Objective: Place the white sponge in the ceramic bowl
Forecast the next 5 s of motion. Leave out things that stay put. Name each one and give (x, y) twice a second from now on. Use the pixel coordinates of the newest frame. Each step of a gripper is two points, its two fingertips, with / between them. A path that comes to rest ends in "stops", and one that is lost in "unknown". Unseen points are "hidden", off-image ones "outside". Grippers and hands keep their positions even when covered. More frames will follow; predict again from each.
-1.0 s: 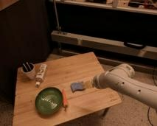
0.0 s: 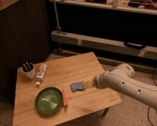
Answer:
robot's right gripper: (99, 80)/(83, 86) (99, 80)/(83, 86) (98, 79)/(82, 86) (88, 71)/(77, 87) (78, 65)/(70, 83) (75, 66)/(71, 84) (75, 66)/(72, 83) (72, 67)/(77, 83) (71, 68)/(82, 82) (73, 69)/(77, 85) (75, 78)/(78, 93)

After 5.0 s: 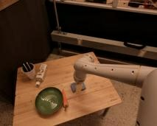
pale blue-white sponge: (78, 87) (78, 87) (78, 87) (78, 87) (76, 85) (74, 83) (71, 82) (64, 87) (56, 92) (49, 100) (49, 99)
robot's right gripper: (75, 78)/(78, 93) (75, 79)/(78, 94) (74, 80)/(77, 94) (73, 81)/(76, 94) (72, 83)/(75, 93) (71, 78)/(74, 89) (63, 76)/(67, 88) (54, 84)/(60, 97) (50, 87)/(56, 99) (39, 95)/(49, 109) (41, 94)/(52, 109)

